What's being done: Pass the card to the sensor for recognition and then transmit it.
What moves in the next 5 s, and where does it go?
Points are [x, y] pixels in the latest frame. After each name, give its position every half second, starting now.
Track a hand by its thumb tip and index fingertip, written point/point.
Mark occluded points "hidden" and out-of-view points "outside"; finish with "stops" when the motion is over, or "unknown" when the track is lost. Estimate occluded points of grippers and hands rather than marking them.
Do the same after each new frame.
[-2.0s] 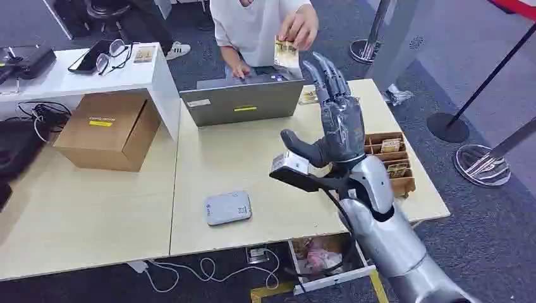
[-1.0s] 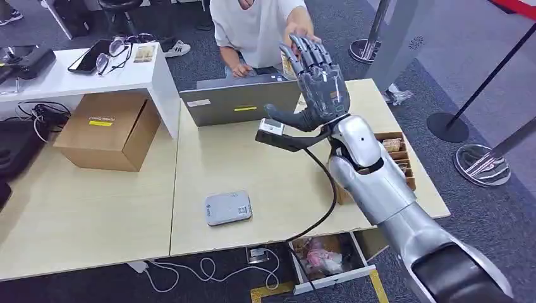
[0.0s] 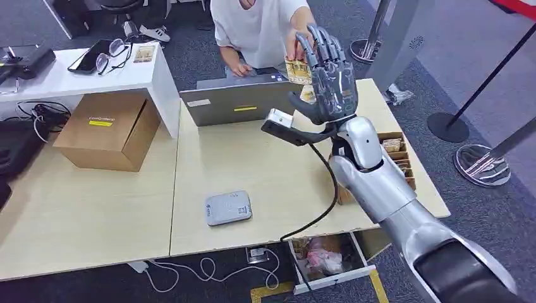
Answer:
yellow printed card: [298, 72] [305, 82] [299, 91] [293, 92] [294, 90] [295, 89] [282, 113] [270, 144] [260, 167] [246, 183] [239, 190]
yellow printed card: [310, 96] [310, 96] [310, 96] [310, 96] hidden hidden [310, 96] [310, 94] [316, 86] [338, 100] [362, 138]
robot hand: [291, 95]/[297, 34] [296, 105]/[306, 46] [291, 104]/[295, 49] [289, 100]/[289, 56] [289, 95]/[289, 65] [290, 91]/[288, 75] [276, 114]/[277, 99] [266, 145]/[267, 127] [257, 167]/[257, 149] [243, 184]/[240, 166] [237, 191]/[234, 172]
human hand on the right: [291, 59]/[300, 60] [295, 69]/[304, 70] [289, 81]/[298, 81] [290, 85]/[299, 87] [307, 88]/[315, 92] [323, 91]/[331, 97] [318, 90]/[323, 98] [312, 87]/[316, 95] [318, 81]/[320, 88] [341, 92]/[344, 99] [367, 127]/[371, 134]
human hand on the left: [252, 69]/[246, 75] [251, 69]/[246, 75] [251, 69]/[246, 75] [251, 68]/[246, 75] [252, 68]/[247, 74] [252, 67]/[248, 74] [254, 67]/[249, 74] [257, 68]/[252, 75] [261, 68]/[256, 74] stops

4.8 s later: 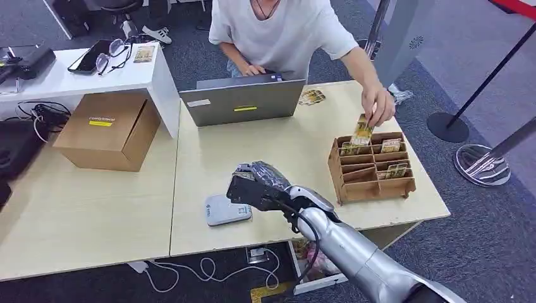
yellow printed card: [244, 186] [233, 197] [225, 206] [236, 204] [253, 198] [254, 195] [254, 193] [251, 195] [237, 202] [234, 205] [237, 208]
yellow printed card: [363, 131] [362, 150] [361, 167] [356, 174] stops
robot hand: [241, 187]/[238, 168] [231, 197]/[228, 178] [224, 206]/[222, 185] [234, 203]/[233, 182] [250, 200]/[251, 179] [251, 198]/[250, 177] [251, 195]/[249, 175] [247, 196]/[244, 176] [234, 203]/[231, 182] [231, 206]/[229, 186] [234, 208]/[233, 187]
human hand on the right: [367, 118]/[371, 126] [366, 139]/[371, 146] [364, 159]/[369, 164] [359, 165]/[364, 170] [365, 157]/[370, 161] [363, 138]/[368, 139] [360, 119]/[366, 117] [360, 116]/[367, 114] stops
human hand on the left: [265, 69]/[260, 75] [264, 70]/[259, 75] [264, 70]/[259, 75] [264, 70]/[259, 75] [267, 71]/[262, 76] [283, 72]/[279, 78] [300, 73]/[296, 80] [299, 75]/[295, 82] [300, 72]/[296, 80] [299, 73]/[294, 81] [296, 76]/[292, 82]

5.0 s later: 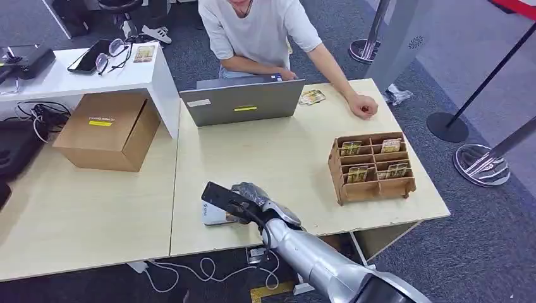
yellow printed card: [237, 208] [239, 209] [230, 206] [221, 204] [216, 194] [220, 163] [227, 122] [241, 82] [249, 62] [255, 59] [256, 57]
robot hand: [234, 208]/[233, 187] [236, 209]/[234, 190] [229, 207]/[227, 188] [222, 205]/[220, 187] [215, 195]/[213, 177] [216, 165]/[214, 146] [221, 124]/[221, 106] [235, 86]/[235, 68] [246, 66]/[245, 50] [252, 64]/[250, 49] [252, 79]/[246, 37]
human hand on the right: [362, 116]/[368, 113] [362, 116]/[368, 113] [362, 111]/[368, 108] [363, 106]/[367, 103] [332, 70]/[327, 71] [297, 44]/[281, 56] [274, 39]/[248, 62] [266, 56]/[238, 81] [263, 57]/[239, 73] [264, 53]/[244, 64] [260, 55]/[245, 60]

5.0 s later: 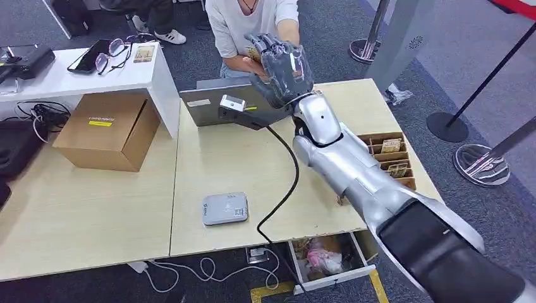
yellow printed card: [256, 57] [313, 69] [350, 82] [357, 91] [350, 93] [329, 95] hidden hidden hidden [320, 94] [321, 94]
robot hand: [252, 79]/[246, 37] [245, 81]/[256, 26] [247, 84]/[267, 25] [273, 106]/[289, 53] [304, 140]/[320, 91] [325, 160]/[342, 113] [328, 174]/[345, 126] [329, 183]/[345, 134] [334, 186]/[347, 136] [342, 192]/[356, 145] [343, 195]/[356, 146]
human hand on the right: [260, 55]/[245, 60] [310, 75]/[312, 76] [345, 89]/[356, 87] [355, 92]/[364, 89] [346, 90]/[355, 92] [312, 88]/[322, 100] [304, 91]/[312, 99] [304, 93]/[310, 98] [302, 90]/[309, 95] [310, 91]/[320, 99] [314, 91]/[326, 101]

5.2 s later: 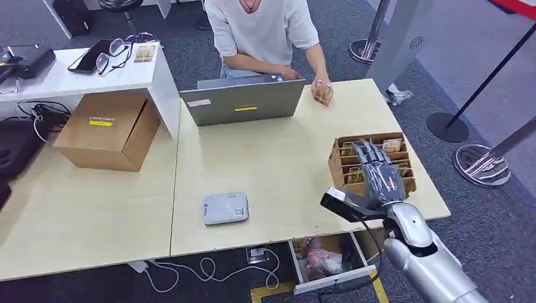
yellow printed card: [322, 94] [329, 88] [337, 85] [345, 82] stops
small pile of yellow cards: [322, 95] [329, 89] [337, 85] [345, 82] stops
robot hand: [342, 194]/[353, 144] [332, 170]/[338, 126] [340, 162]/[345, 120] [348, 153]/[353, 115] [350, 165]/[353, 128] [353, 177]/[353, 140] [356, 181]/[357, 146] [356, 182]/[358, 147] [353, 184]/[355, 152] [353, 182]/[354, 150] [352, 179]/[353, 148]
human hand on the right: [314, 91]/[327, 102] [325, 94]/[330, 98] [330, 90]/[338, 94] [336, 86]/[347, 90] [334, 88]/[348, 89] stops

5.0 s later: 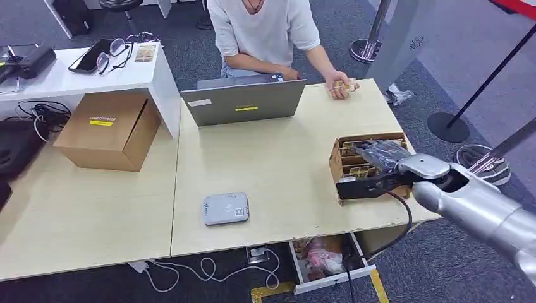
yellow printed card: [358, 175] [358, 175] [363, 179] hidden hidden hidden [368, 185] [368, 185] [368, 186] [368, 187] hidden
wooden card organizer: [372, 167] [372, 167] [374, 172] [377, 177] [378, 177] [378, 177] [378, 177] [378, 177] [378, 177] [377, 176] [375, 171]
robot hand: [352, 179]/[353, 148] [353, 182]/[352, 152] [353, 178]/[356, 153] [354, 180]/[358, 159] [355, 180]/[359, 161] [356, 180]/[360, 161] [359, 183]/[364, 160] [359, 185]/[365, 161] [360, 192]/[363, 174] [360, 187]/[362, 170] [360, 167]/[360, 150]

